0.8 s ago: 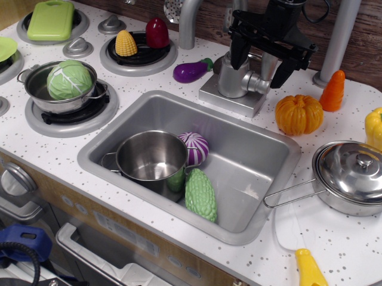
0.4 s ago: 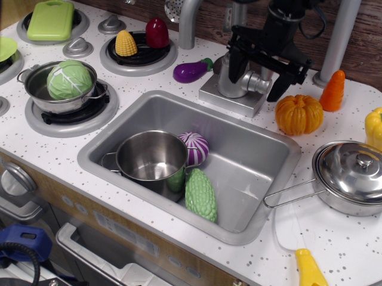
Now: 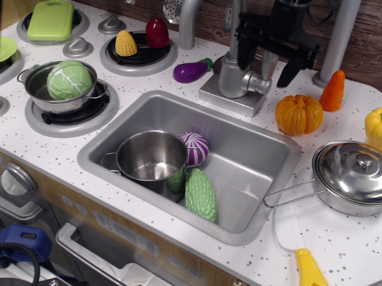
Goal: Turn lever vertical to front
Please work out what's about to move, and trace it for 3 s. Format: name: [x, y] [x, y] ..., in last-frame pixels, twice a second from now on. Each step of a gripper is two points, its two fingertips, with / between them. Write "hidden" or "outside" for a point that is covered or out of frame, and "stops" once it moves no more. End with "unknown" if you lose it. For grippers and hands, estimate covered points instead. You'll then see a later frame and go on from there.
silver faucet lever: [267, 68] [267, 68] [267, 68] [267, 69] [263, 73] [260, 81] [258, 88]
black robot gripper: [242, 69]/[280, 87] [248, 57]/[285, 74] [255, 49]/[289, 64] [258, 61]/[277, 69] [249, 75]/[270, 82] [246, 90]/[266, 96] [244, 101]/[263, 105]

